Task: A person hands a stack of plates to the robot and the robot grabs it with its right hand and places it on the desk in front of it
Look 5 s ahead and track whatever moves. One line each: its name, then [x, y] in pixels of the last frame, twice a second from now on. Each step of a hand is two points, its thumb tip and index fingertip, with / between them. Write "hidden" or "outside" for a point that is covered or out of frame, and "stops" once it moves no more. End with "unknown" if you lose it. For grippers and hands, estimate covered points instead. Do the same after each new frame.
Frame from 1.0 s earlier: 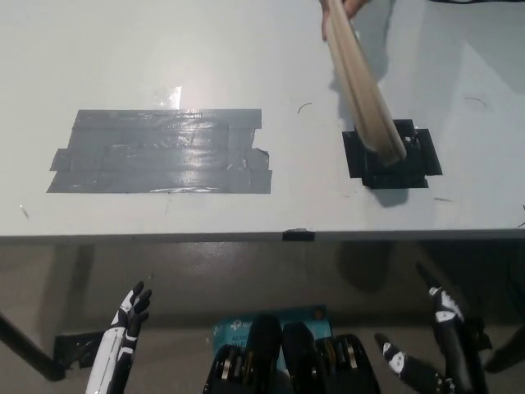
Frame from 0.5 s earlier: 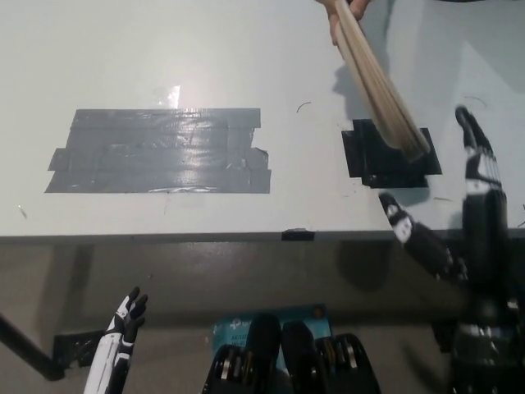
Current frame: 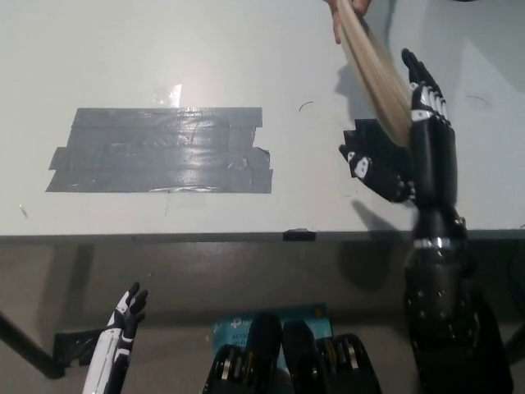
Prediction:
stack of beige paper plates: [379, 67] [377, 57] [377, 51] [360, 71] [374, 56] [427, 8] [383, 123] [376, 113] [365, 115] [372, 112] [375, 114]
left robot hand: [137, 284]/[146, 291] [135, 280]/[145, 288] [135, 280]/[145, 288] [136, 277]/[145, 286] [136, 274]/[146, 282] [136, 268]/[146, 277] [138, 270]/[147, 277] stops
right robot hand: [343, 148]/[405, 52] [354, 104]/[411, 16] [357, 97]/[388, 34] [347, 103]/[379, 76] [367, 72]/[408, 41] [418, 28]/[456, 3] [389, 151]/[374, 124] [373, 154]/[361, 134] [369, 163]/[340, 111] [396, 165]/[368, 98] [415, 183]/[399, 109]
human hand: [360, 14]/[338, 42] [353, 4]/[331, 31] outside [332, 17]/[296, 61] [328, 7]/[268, 57] outside outside outside outside outside outside

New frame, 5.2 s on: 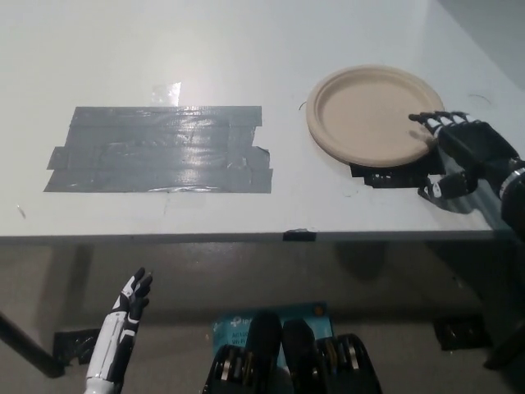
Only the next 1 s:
left robot hand: [142, 269]/[151, 277] [145, 264]/[154, 272] [150, 246]/[159, 254]
right robot hand: [421, 191]/[411, 117] [450, 236]/[444, 152] [451, 262]/[461, 155]

